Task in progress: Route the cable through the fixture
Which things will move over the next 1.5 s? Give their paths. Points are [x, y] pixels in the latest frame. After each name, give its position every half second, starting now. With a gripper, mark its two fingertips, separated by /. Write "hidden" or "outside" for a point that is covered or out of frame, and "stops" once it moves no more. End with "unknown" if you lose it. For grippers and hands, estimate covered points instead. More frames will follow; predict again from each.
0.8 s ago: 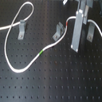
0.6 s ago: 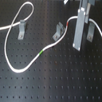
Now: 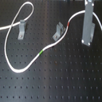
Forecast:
robot gripper: [88, 16]/[89, 14] [90, 21]/[89, 19] [90, 28]/[88, 25] [90, 29]/[88, 27]

